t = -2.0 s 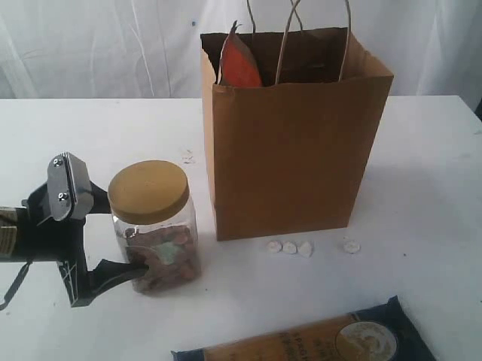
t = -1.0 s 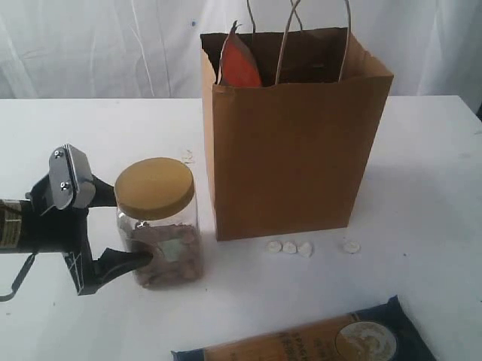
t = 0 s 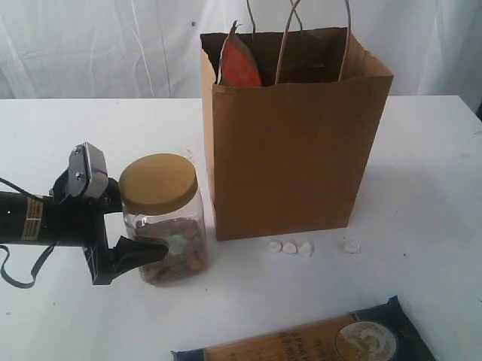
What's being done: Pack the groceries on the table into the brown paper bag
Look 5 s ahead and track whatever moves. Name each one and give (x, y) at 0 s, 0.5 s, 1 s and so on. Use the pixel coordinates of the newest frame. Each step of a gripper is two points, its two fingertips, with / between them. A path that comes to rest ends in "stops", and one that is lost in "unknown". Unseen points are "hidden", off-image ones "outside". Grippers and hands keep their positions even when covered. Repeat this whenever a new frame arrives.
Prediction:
clear jar with gold lid: (163, 219) (166, 206) (168, 194) (162, 157) hidden hidden (332, 23) (326, 24) (326, 27) (326, 32) (322, 41)
robot's left gripper: (154, 209)/(171, 252) (154, 209)/(171, 251) (156, 192)/(174, 233) (137, 111)/(161, 164) outside outside outside/(336, 31) outside/(325, 34) (284, 7)/(323, 44) (284, 11)/(325, 42) (294, 9)/(333, 42)

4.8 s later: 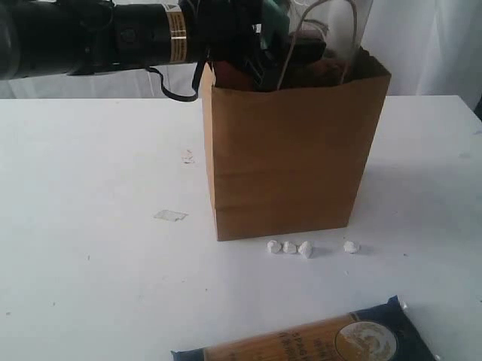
clear jar with gold lid: (328, 32) (314, 54) (301, 77) (294, 86) stops
robot's left gripper: (290, 10)/(330, 42) (291, 11)/(332, 40) (285, 16)/(331, 47) (285, 16)/(331, 48) outside outside outside outside outside stops

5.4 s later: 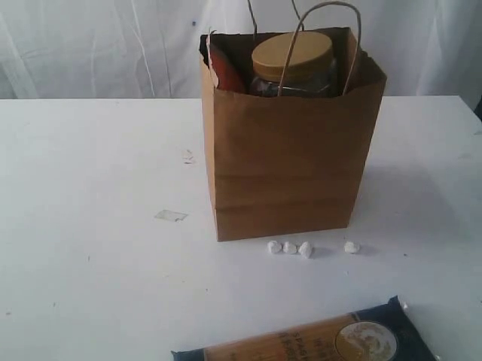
small white candy: (352, 247) (352, 247) hidden hidden hidden (419, 47) (377, 23) hidden hidden hidden hidden
robot's right gripper: outside (392, 237)/(393, 237) (340, 252)/(367, 241) (332, 247)/(354, 238) (342, 255)/(353, 250) (373, 223)/(383, 221) (362, 5)/(370, 5) (338, 25)/(349, 25) (345, 4)/(361, 5) outside outside

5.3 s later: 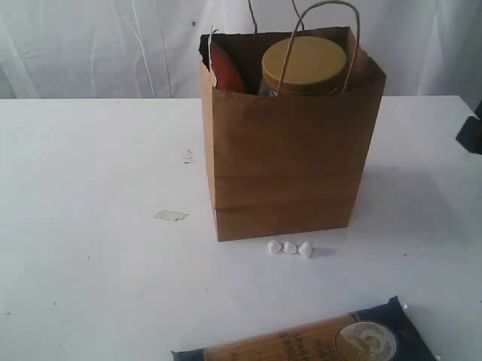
small white candy: (306, 249) (306, 249) (306, 249) hidden hidden hidden hidden (349, 158) hidden hidden hidden
robot's right gripper: outside (331, 217)/(331, 217) (335, 257)/(335, 257) (286, 271)/(303, 255) (304, 260)/(324, 248) (289, 257)/(308, 246) (306, 254)/(311, 251) (322, 239)/(326, 236) outside outside (368, 16)/(371, 16)

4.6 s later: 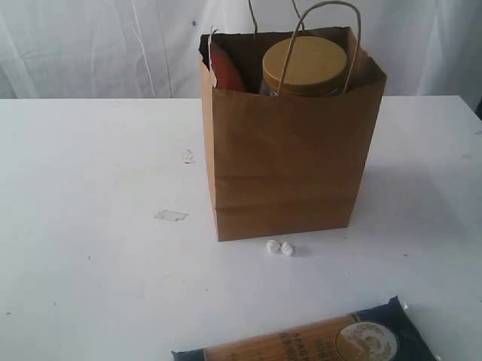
robot's right gripper: outside (364, 24)/(367, 24) (347, 41)/(352, 42) (344, 38)/(366, 40) (431, 80)/(431, 80) (250, 244)/(250, 244) (277, 272)/(295, 258) (283, 248)/(299, 234) (283, 254)/(299, 242) (291, 255)/(295, 253) (273, 307)/(276, 305)

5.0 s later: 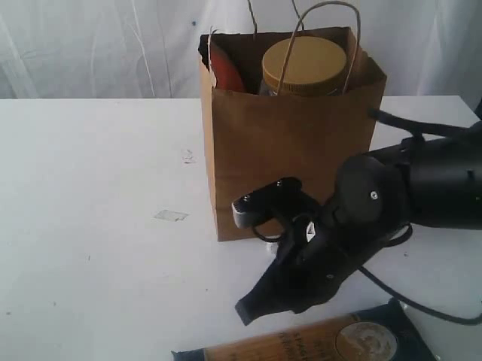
robot's right gripper: (273, 307)/(276, 305) (168, 265)/(172, 263) (234, 32)/(237, 32) (263, 44)/(265, 43) (255, 46)/(273, 37) outside outside (361, 220)/(361, 220) (324, 279)/(324, 279) (286, 292)/(296, 284) (257, 272)/(279, 258)

